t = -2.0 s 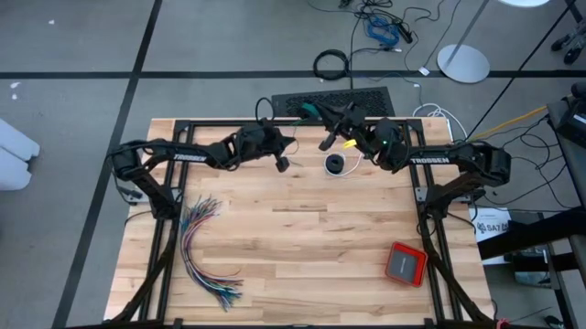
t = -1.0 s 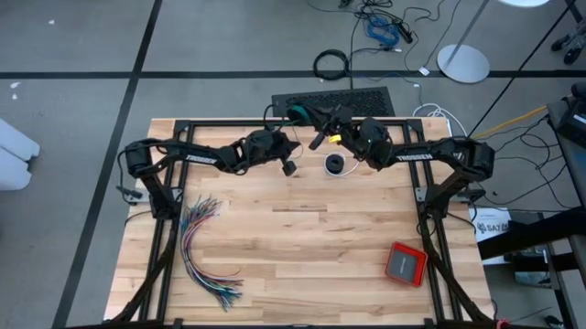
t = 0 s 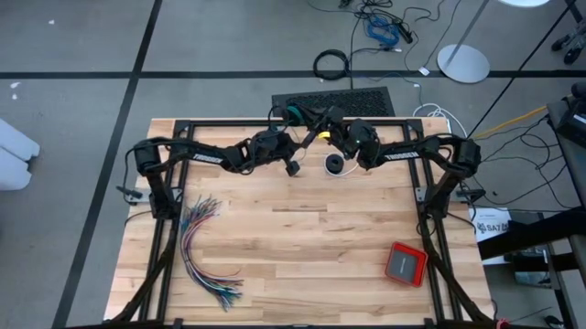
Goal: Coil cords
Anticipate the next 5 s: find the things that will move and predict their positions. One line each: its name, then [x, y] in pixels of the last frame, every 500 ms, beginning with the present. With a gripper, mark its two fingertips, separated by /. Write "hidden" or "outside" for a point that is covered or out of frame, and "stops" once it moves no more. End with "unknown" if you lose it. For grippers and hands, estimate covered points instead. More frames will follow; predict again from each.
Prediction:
green wire spool: [293, 115] [288, 120] [289, 124] [295, 127] [293, 130] [294, 141] [293, 144] [295, 149] stops
robot's left gripper: [301, 145]/[301, 145] [311, 149]/[311, 149] [310, 154]/[310, 154] [311, 157]/[311, 157] [312, 155]/[312, 155] [310, 150]/[310, 150] [303, 149]/[303, 149] [296, 150]/[296, 150] [287, 150]/[287, 150] [287, 145]/[287, 145] [289, 141]/[290, 144]
robot's right gripper: [300, 105]/[300, 105] [297, 110]/[297, 110] [295, 115]/[295, 115] [299, 117]/[299, 117] [298, 121]/[298, 121] [296, 132]/[296, 132] [297, 135]/[297, 135] [297, 139]/[297, 139] [298, 141]/[298, 141] [299, 144]/[299, 144] [300, 137]/[300, 137]

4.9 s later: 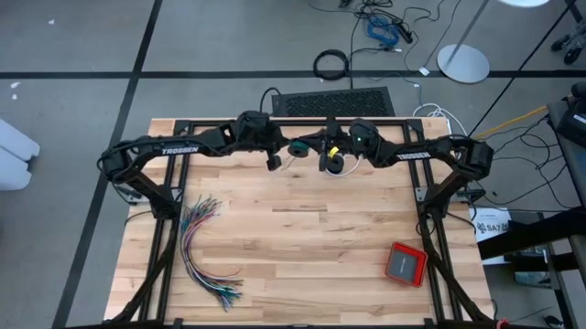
green wire spool: [298, 149] [299, 145] [299, 141] [299, 140] [299, 140] [299, 140] [298, 139] [296, 135] [295, 135] [296, 140] [298, 145]
robot's left gripper: [289, 141]/[290, 144] [276, 148]/[277, 151] [280, 151]/[282, 154] [278, 146]/[282, 151] [283, 140]/[287, 146] [281, 138]/[285, 143] [287, 143]/[287, 143] [300, 141]/[300, 141] [305, 146]/[305, 146] [301, 145]/[301, 145] [296, 145]/[296, 146]
robot's right gripper: [299, 139]/[299, 139] [301, 133]/[301, 133] [301, 131]/[301, 131] [301, 130]/[301, 130] [301, 130]/[301, 130] [301, 130]/[301, 130] [301, 129]/[301, 129] [305, 118]/[305, 118] [297, 126]/[297, 126] [297, 134]/[297, 134] [298, 137]/[298, 137]

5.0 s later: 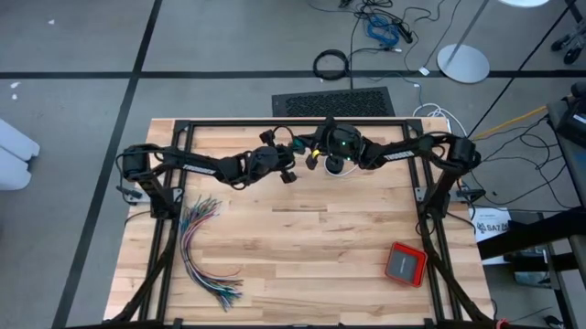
green wire spool: [298, 145] [302, 153] [303, 156] [301, 152] [298, 147] [292, 142] [290, 143] [292, 147] [293, 152] [293, 154] [294, 157]
robot's left gripper: [296, 145]/[296, 146] [293, 145]/[294, 147] [291, 142]/[291, 144] [295, 148]/[296, 150] [297, 143]/[299, 146] [298, 152]/[301, 157] [294, 153]/[297, 157] [297, 165]/[300, 167] [303, 189]/[304, 192] [294, 201]/[293, 206] [279, 190]/[279, 195]
robot's right gripper: [298, 137]/[298, 137] [299, 146]/[299, 146] [301, 149]/[301, 149] [299, 144]/[299, 144] [299, 136]/[299, 136] [296, 132]/[296, 132] [289, 134]/[289, 134] [286, 139]/[286, 139] [290, 145]/[290, 145] [290, 148]/[290, 147] [288, 151]/[289, 151]

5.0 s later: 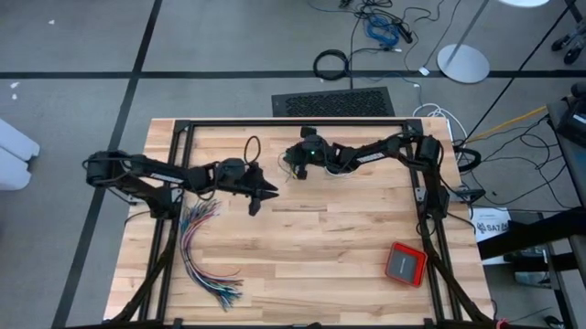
robot's left gripper: [279, 190]/[279, 195] [276, 194]/[277, 200] [273, 196]/[273, 202] [272, 188]/[273, 194] [273, 171]/[274, 177] [239, 156]/[241, 163] [233, 154]/[235, 161] [232, 155]/[234, 162] [226, 161]/[227, 167] stops
robot's right gripper: [288, 151]/[289, 151] [288, 158]/[288, 158] [288, 168]/[288, 163] [285, 172]/[286, 162] [293, 153]/[295, 140] [347, 151]/[351, 137] [366, 154]/[371, 142] [378, 149]/[383, 140] [377, 157]/[381, 149] [372, 162]/[376, 154] [372, 161]/[375, 154]

